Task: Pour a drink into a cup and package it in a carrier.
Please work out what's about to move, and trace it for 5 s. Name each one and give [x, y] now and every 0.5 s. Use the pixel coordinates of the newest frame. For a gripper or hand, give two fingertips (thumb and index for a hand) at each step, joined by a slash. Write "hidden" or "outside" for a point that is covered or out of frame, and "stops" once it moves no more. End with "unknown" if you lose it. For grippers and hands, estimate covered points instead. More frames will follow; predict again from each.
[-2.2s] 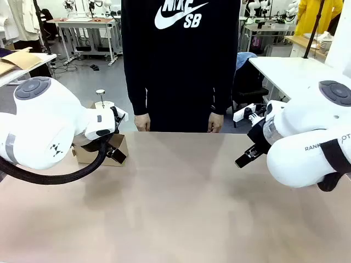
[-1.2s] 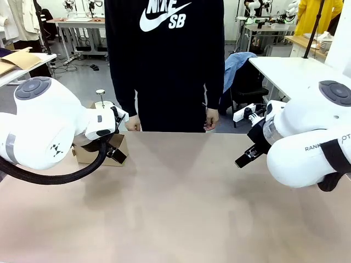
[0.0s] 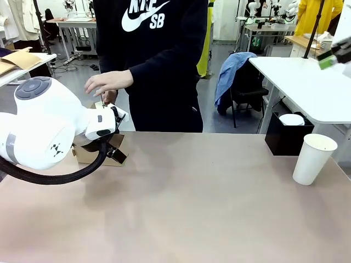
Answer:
white paper cup: [313, 159] [313, 159] [313, 159] [313, 159] [313, 159] [313, 159] [311, 159] [308, 160] [306, 159] [296, 148] [261, 121]
glass French press: [107, 121] [107, 121] [107, 121] [107, 121] [107, 121] [107, 121] [107, 121] [107, 121] [107, 120] [107, 98] [108, 65]
hand on the left: [105, 100]/[108, 106] [104, 99]/[108, 105] [104, 99]/[108, 105] [104, 99]/[108, 105] [104, 100]/[108, 106] [104, 101]/[108, 107] [104, 101]/[108, 107] [104, 102]/[108, 107] [105, 101]/[109, 107] [105, 79]/[106, 85] [105, 46]/[99, 53]
hand on the right: [94, 96]/[86, 92] [88, 98]/[80, 100] [91, 86]/[80, 100] [90, 81]/[80, 100] [90, 80]/[81, 102] [90, 84]/[82, 104] [90, 86]/[82, 105] [90, 87]/[83, 106] [90, 89]/[84, 105] [94, 67]/[85, 79] [97, 34]/[87, 40]
robot's right gripper: [322, 64]/[324, 70] [332, 88]/[337, 95] [335, 91]/[342, 97] outside [345, 148]/outside [324, 153]/[333, 167] [316, 153]/[323, 167] [300, 153]/[308, 166] [294, 153]/[300, 164] [291, 149]/[296, 160] [250, 111]/[247, 117]

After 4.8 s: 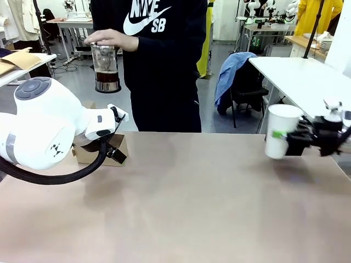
white paper cup: [281, 131] [229, 106] [210, 110] [203, 117] [200, 120] stops
glass French press: [106, 67] [110, 63] [129, 64] [160, 67] [174, 74] [177, 85] [180, 89] [181, 88] [183, 88] [178, 91] [174, 95]
hand on the left: [103, 48]/[99, 55] [107, 44]/[99, 51] [123, 43]/[117, 53] [151, 45]/[148, 56] [169, 52]/[167, 63] [179, 62]/[177, 72] [185, 66]/[184, 76] [190, 66]/[188, 77] [195, 67]/[192, 78] [180, 72]/[179, 82] [165, 77]/[165, 87]
hand on the right: [94, 36]/[84, 43] [101, 32]/[91, 36] [125, 34]/[115, 35] [160, 38]/[151, 37] [179, 49]/[176, 50] [186, 64]/[193, 70] [190, 70]/[201, 80] [192, 71]/[204, 83] [195, 71]/[206, 85] [181, 70]/[191, 81] [167, 69]/[176, 76]
robot's right gripper: [270, 124]/[270, 132] [225, 101]/[218, 105] [201, 110]/[193, 116] [196, 114]/[189, 120] stops

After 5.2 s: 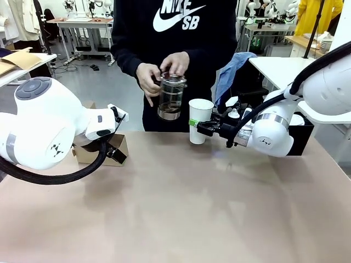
glass French press: [172, 96] [133, 107] [107, 121] stops
white plastic lid: [291, 119] [291, 119] [291, 119] [291, 119] [291, 119] [295, 115] [261, 106] [203, 101] [201, 105] stops
hand on the left: [160, 79]/[160, 89] [128, 87]/[129, 96] [110, 101]/[113, 107] [108, 102]/[112, 108] [138, 122]/[137, 127] [163, 126]/[161, 130] [180, 120]/[181, 129] [188, 118]/[191, 134] [190, 125]/[193, 136] [189, 130]/[194, 136] [166, 129]/[167, 135]
hand on the right: [162, 69]/[171, 75] [128, 77]/[121, 84] [111, 93]/[106, 101] [152, 102]/[154, 109] [236, 97]/[245, 101] [281, 98]/[292, 104] [257, 99]/[267, 110] [198, 97]/[204, 108] [189, 100]/[191, 109] [190, 100]/[196, 107] [202, 108]/[208, 114]

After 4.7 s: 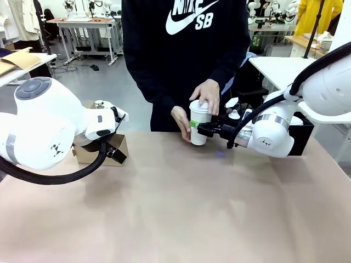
white paper cup: [200, 123] [200, 123] [200, 123] [200, 123] [205, 97] [214, 72] [217, 68] stops
glass French press: [107, 121] [107, 121] [107, 121] [107, 120] [121, 115] [176, 103] hidden hidden hidden hidden [301, 47]
white plastic lid: [201, 106] [201, 106] [201, 106] [201, 106] [207, 76] [217, 45] [219, 40] stops
hand on the left: [189, 130]/[194, 136] [151, 129]/[149, 133] [115, 112]/[117, 119] [98, 101]/[106, 108] [122, 95]/[128, 102] [170, 83]/[172, 94] [201, 72]/[202, 82] [227, 62]/[227, 69] [250, 51]/[249, 57] outside outside
hand on the right: [190, 99]/[200, 104] [210, 114]/[213, 121] [213, 117]/[214, 125] [213, 118]/[214, 126] [220, 122]/[218, 128] [226, 113]/[223, 116] outside outside outside outside outside
robot's left gripper: [125, 163]/[107, 151] [125, 163]/[107, 151] [125, 163]/[107, 151] [125, 163]/[107, 151] [125, 163]/[108, 151] [125, 163]/[108, 151] [125, 163]/[108, 151] [125, 163]/[108, 151] [124, 160]/[106, 147] [106, 119]/[83, 109] [105, 101]/[79, 96]
robot's right gripper: [197, 117]/[190, 122] [197, 116]/[189, 122] [197, 116]/[189, 122] [197, 116]/[189, 122] [200, 92]/[192, 98] [210, 58]/[203, 64] [210, 63]/[204, 68] stops

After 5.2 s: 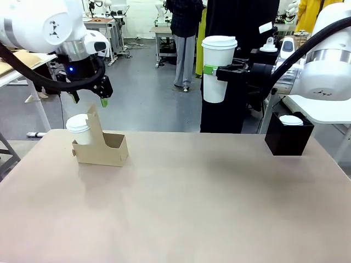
brown cardboard cup carrier: [100, 144] [100, 144] [100, 144] [100, 144] [100, 144] [104, 136] [132, 141] [175, 175] [180, 188] [180, 191] [180, 192]
white lidded cup: [84, 136] [84, 136] [84, 136] [84, 136] [84, 135] [87, 126] [112, 131] [157, 163] [164, 176] [164, 180] [164, 180]
robot's left gripper: [107, 105]/[81, 101] [100, 115]/[88, 113] [97, 114]/[94, 114] [96, 114]/[95, 114] [96, 114]/[96, 114] [96, 99]/[95, 99] [129, 102]/[129, 102] [176, 138]/[176, 138] [184, 154]/[184, 154] [186, 158]/[185, 158] [191, 158]/[179, 156]

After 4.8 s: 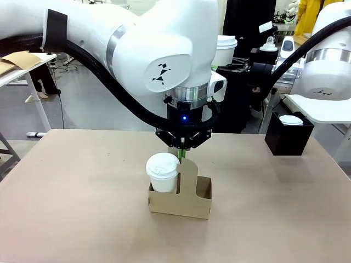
white paper cup: [217, 70] [220, 83] [222, 97] [224, 110] [223, 125] [219, 141] [213, 151] [206, 159] [203, 166] [199, 178] [200, 181]
white plastic lid: [219, 42] [222, 57] [225, 72] [228, 87] [227, 104] [223, 120] [217, 129] [209, 136] [205, 144] [201, 160] [201, 166]
hand on the left: outside outside outside [197, 92]/[193, 95] [179, 92]/[176, 95] [167, 94]/[165, 97] [167, 104]/[165, 106] [155, 119]/[152, 122] [141, 128]/[140, 131] stops
hand on the right: [253, 90]/[256, 93] [247, 86]/[249, 90] [241, 82]/[243, 87] [235, 80]/[235, 86] [223, 91]/[222, 95] [216, 103]/[214, 106] [220, 108]/[218, 111] [211, 113]/[209, 117] [206, 120]/[204, 124] [210, 125]/[210, 129] [213, 130]/[216, 132]
robot's left gripper: [186, 157]/[185, 157] [200, 153]/[172, 151] [186, 125]/[158, 123] [139, 116]/[116, 110] [124, 131]/[104, 125] [118, 138]/[101, 129] [110, 138]/[99, 125] stops
robot's right gripper: [211, 62]/[204, 67] [211, 62]/[204, 67] [211, 75]/[210, 81] [212, 109]/[216, 122] [210, 122]/[215, 137] [203, 132]/[212, 149] [196, 143]/[209, 158] [188, 150]/[200, 164] [185, 158]/[198, 172] [182, 172]/[195, 187] [182, 175]/[196, 194]

